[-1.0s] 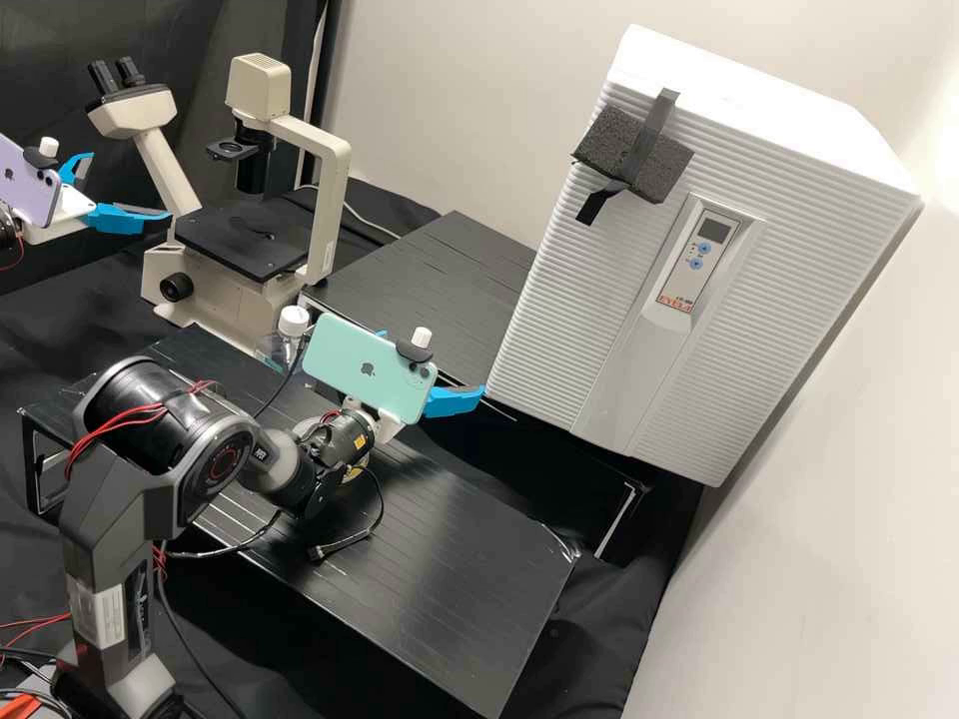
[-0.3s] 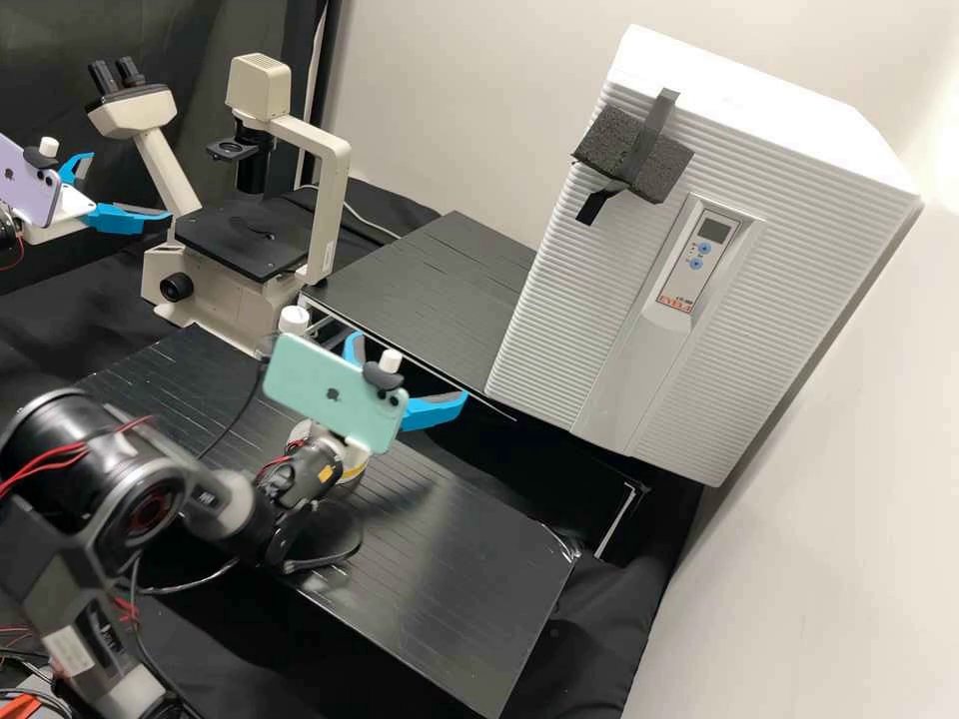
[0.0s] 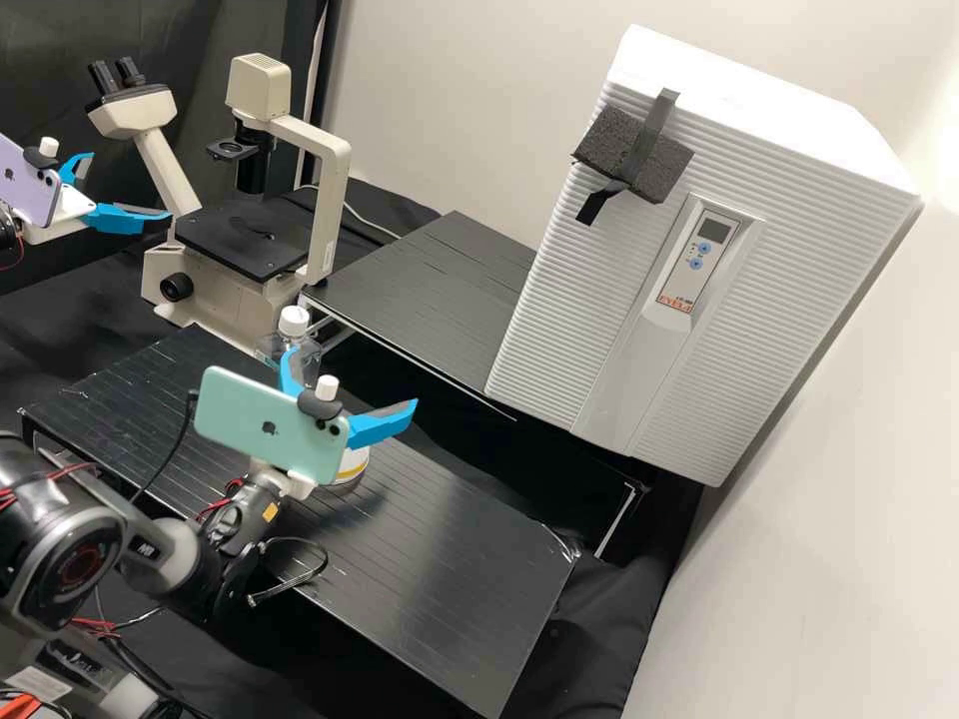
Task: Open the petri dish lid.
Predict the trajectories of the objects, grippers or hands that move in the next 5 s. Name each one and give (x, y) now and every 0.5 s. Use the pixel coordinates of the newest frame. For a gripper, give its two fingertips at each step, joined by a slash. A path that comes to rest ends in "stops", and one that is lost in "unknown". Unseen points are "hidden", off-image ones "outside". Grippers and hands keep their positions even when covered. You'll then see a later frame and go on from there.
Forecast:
clear petri dish lid: (327, 443) (327, 443) (327, 443) (327, 443) (327, 443) (327, 443) (327, 443) (326, 441) (325, 436) (398, 458) (430, 489)
robot's right gripper: (404, 409)/(303, 361) (393, 423)/(288, 382) (394, 452)/(289, 413) (393, 453)/(287, 412) (393, 452)/(287, 411) (383, 450)/(302, 418) (378, 449)/(297, 418) (378, 447)/(296, 418) (376, 440)/(294, 412) (438, 463)/(364, 413) (481, 532)/(422, 464)

